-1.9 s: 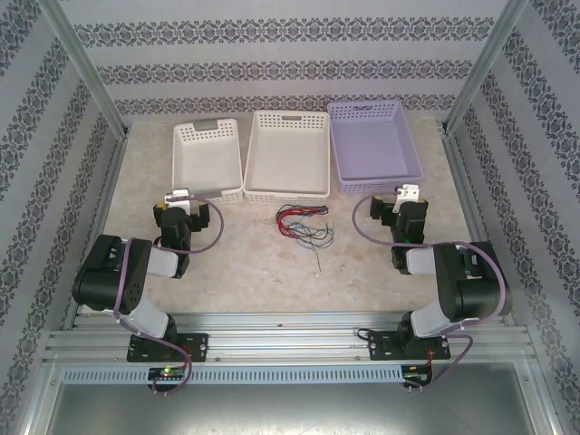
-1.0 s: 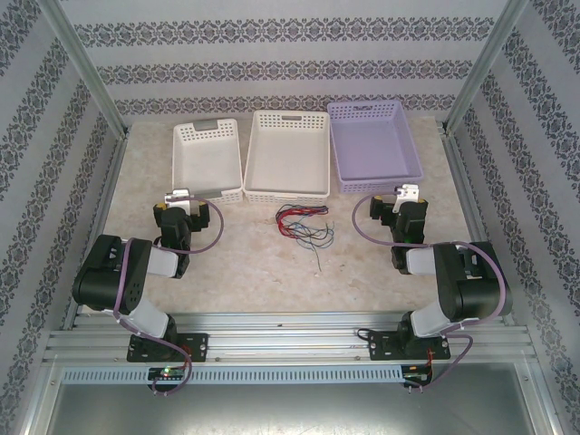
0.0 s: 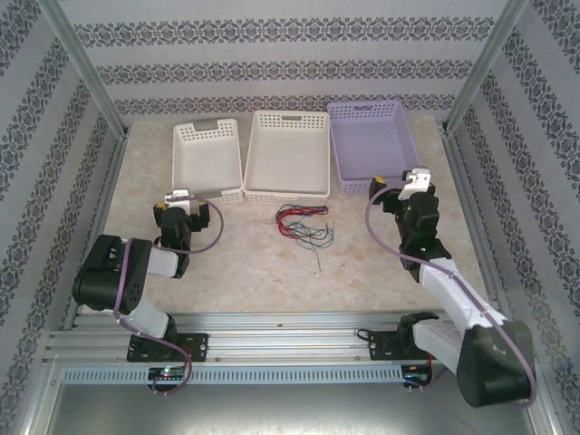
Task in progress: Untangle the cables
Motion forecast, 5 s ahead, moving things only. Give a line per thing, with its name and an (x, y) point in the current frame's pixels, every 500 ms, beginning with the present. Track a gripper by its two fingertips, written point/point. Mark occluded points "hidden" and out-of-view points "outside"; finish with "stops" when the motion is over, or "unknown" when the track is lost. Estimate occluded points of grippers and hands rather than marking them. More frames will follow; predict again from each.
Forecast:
robot's left gripper: (167, 204)/(198, 202) (167, 204)/(198, 202) (167, 204)/(198, 202) (163, 199)/(195, 197) (174, 190)/(202, 183) (202, 201)/(217, 193) (199, 211)/(217, 200) (217, 234)/(240, 226) (229, 240)/(253, 235) (231, 243)/(256, 240) (230, 244)/(255, 241)
robot's right gripper: (380, 177)/(414, 180) (365, 184)/(393, 188) (333, 211)/(363, 209) (312, 236)/(342, 230) (310, 226)/(340, 222) (317, 225)/(347, 223) (320, 226)/(348, 225) (317, 229)/(343, 229) (318, 220)/(342, 223) (313, 218)/(334, 219) (307, 215)/(326, 212)

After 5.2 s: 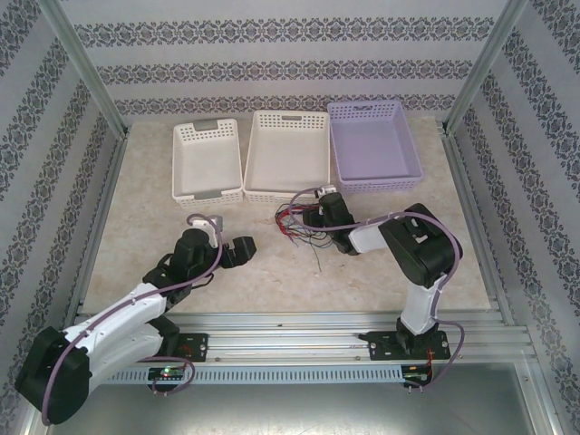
tangle of red, blue and black cables: (301, 226) (296, 226) (291, 227) (291, 228) (292, 229) (293, 229) (286, 234) (277, 241) (273, 250) stops
red cable: (294, 219) (288, 221) (283, 222) (284, 223) (286, 223) (287, 222) (280, 228) (271, 235) (267, 241) (265, 240) (262, 242)
black cable: (300, 223) (294, 223) (288, 224) (289, 225) (291, 225) (292, 225) (285, 231) (276, 239) (271, 247) stops
robot's left gripper: (229, 245)/(254, 242) (228, 251)/(252, 248) (228, 252)/(251, 248) (217, 253)/(240, 248) (210, 259)/(235, 252) (210, 261)/(234, 254) (210, 263)/(233, 256) (217, 258)/(238, 250) (228, 244)/(240, 231) (250, 240)/(253, 228) (258, 237)/(258, 226)
robot's right gripper: (308, 212)/(324, 209) (307, 209)/(309, 208) (288, 216)/(300, 213) (255, 229)/(273, 224) (259, 224)/(276, 220) (267, 226)/(274, 224) (267, 223)/(268, 223) (268, 237)/(269, 237) (270, 254)/(270, 254) (269, 257)/(269, 256) (265, 260)/(265, 259)

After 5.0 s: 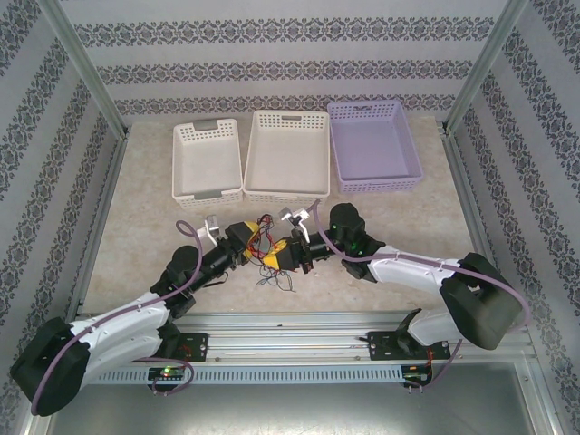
tangle of red, blue and black cables: (269, 249) (266, 246) (266, 245) (263, 246) (265, 253) (265, 253) (264, 249) (271, 246) (284, 242) (279, 244) (287, 253)
red cable: (262, 242) (260, 237) (260, 238) (264, 243) (269, 249) (268, 249) (266, 245) (273, 241) (287, 234) (278, 235) (288, 246)
black cable: (266, 247) (264, 244) (264, 243) (263, 244) (266, 251) (266, 252) (265, 248) (272, 244) (285, 239) (281, 240) (288, 249)
robot's left gripper: (258, 237)/(258, 226) (257, 233)/(256, 228) (254, 230)/(254, 230) (250, 232)/(250, 231) (265, 237)/(266, 237) (258, 236)/(258, 236) (258, 237)/(259, 237) (254, 245)/(254, 245) (258, 243)/(259, 243) (264, 249)/(264, 249) (280, 248)/(281, 249)
robot's right gripper: (265, 260)/(265, 259) (264, 260)/(263, 260) (268, 264)/(267, 263) (299, 249)/(302, 232) (277, 239)/(288, 229) (273, 239)/(284, 231) (272, 246)/(280, 241) (299, 231)/(302, 230) (322, 216)/(326, 214) (346, 219)/(364, 215) (310, 252)/(321, 250)

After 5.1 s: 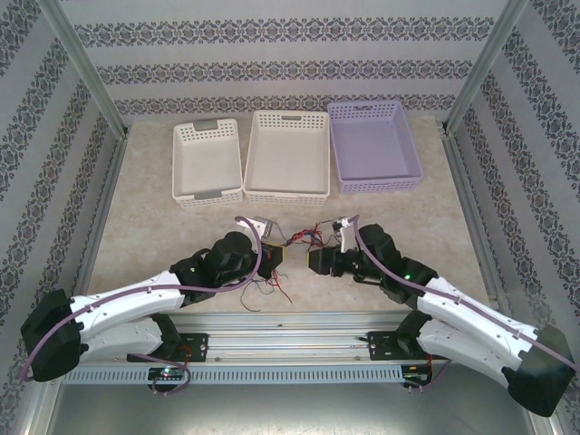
tangle of red, blue and black cables: (288, 255) (299, 251) (306, 251) (311, 249) (313, 249) (311, 249) (304, 248) (308, 241) (306, 239) (304, 237) (302, 242)
red cable: (290, 248) (298, 243) (302, 242) (308, 240) (312, 239) (309, 239) (295, 237) (290, 233) (262, 224) (234, 215) (210, 209)
black cable: (290, 251) (299, 247) (305, 246) (310, 245) (313, 245) (311, 244) (302, 242) (302, 240) (279, 231) (256, 222) (246, 222)
robot's left gripper: (282, 248)/(283, 248) (287, 245)/(288, 245) (291, 240)/(292, 241) (283, 238)/(293, 240) (289, 249)/(299, 251) (297, 254)/(297, 254) (269, 246)/(269, 246) (236, 239)/(236, 239) (198, 227)/(198, 227) (163, 217)/(163, 217) (130, 212)/(130, 212)
robot's right gripper: (306, 256)/(316, 254) (292, 260)/(300, 257) (287, 271)/(291, 268) (299, 263)/(299, 263) (302, 262)/(302, 262) (302, 261)/(302, 261) (328, 251)/(328, 251) (371, 246)/(371, 246) (389, 253)/(389, 253) stops

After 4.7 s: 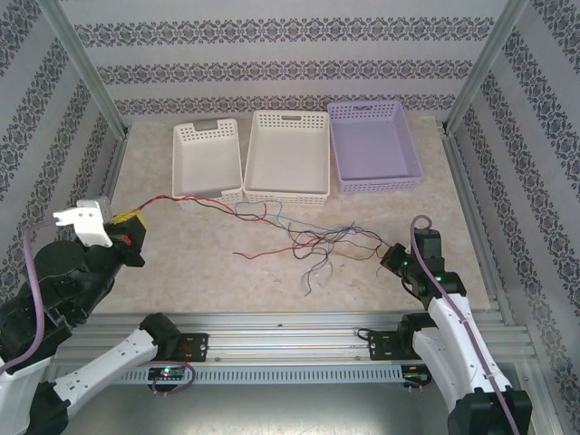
tangle of red, blue and black cables: (302, 237) (303, 246) (303, 248) (306, 250) (307, 251) (307, 251) (308, 251) (310, 255) (311, 256) (314, 259) (309, 256)
red cable: (208, 206) (212, 211) (234, 216) (249, 221) (255, 222) (259, 223) (274, 222) (275, 230) (279, 237) (285, 237) (295, 221)
black cable: (241, 219) (249, 224) (264, 229) (272, 234) (275, 236) (275, 237) (282, 237) (283, 245) (281, 251) (280, 254) (277, 241)
robot's left gripper: (141, 212)/(141, 212) (150, 215)/(150, 215) (211, 220)/(211, 220) (233, 222)/(233, 222) (237, 224)/(237, 224) (237, 225)/(238, 225) (237, 235)/(258, 241) (256, 236)/(274, 244) (263, 241)/(281, 248) (267, 246)/(283, 252) (273, 246)/(273, 246)
robot's right gripper: (389, 255)/(389, 255) (389, 253)/(392, 256) (341, 235)/(359, 235) (278, 233)/(295, 219) (268, 228)/(282, 213) (274, 219)/(274, 219) (288, 222)/(288, 222) (282, 235)/(282, 235) (280, 243)/(280, 243) (282, 242)/(282, 242) (291, 236)/(291, 236)

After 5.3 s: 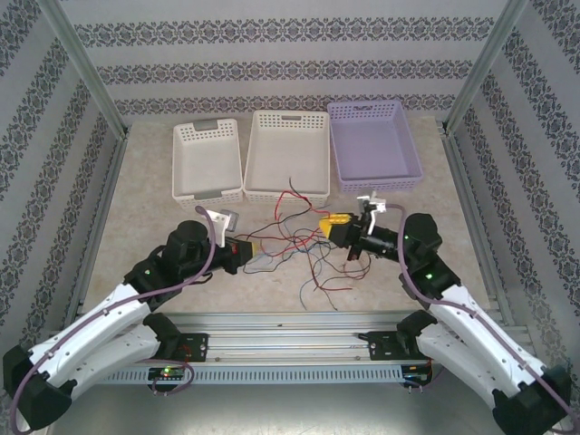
red cable: (300, 213) (358, 195) (407, 162) (396, 144) (388, 141) (384, 136) (373, 147) (358, 156) stops
black cable: (275, 234) (245, 239) (232, 235) (223, 231) (224, 233) (226, 236) (227, 237) (230, 232) (260, 185) (301, 138) (310, 139)
robot's left gripper: (255, 245)/(255, 245) (212, 234)/(212, 234) (199, 232)/(199, 232) (195, 231)/(195, 231) (199, 235)/(199, 235) (201, 237)/(201, 237) (202, 237)/(202, 237) (205, 235)/(206, 235) (231, 166)/(232, 166) (274, 128)/(274, 128) (289, 134)/(289, 134)
robot's right gripper: (320, 222)/(320, 222) (381, 203)/(381, 203) (426, 179)/(426, 179) (403, 166)/(403, 166) (404, 153)/(404, 153) (396, 143)/(396, 143) (389, 148)/(401, 152) (382, 135)/(404, 144) (373, 193)/(407, 200) (384, 228)/(418, 232) (387, 239)/(422, 238)

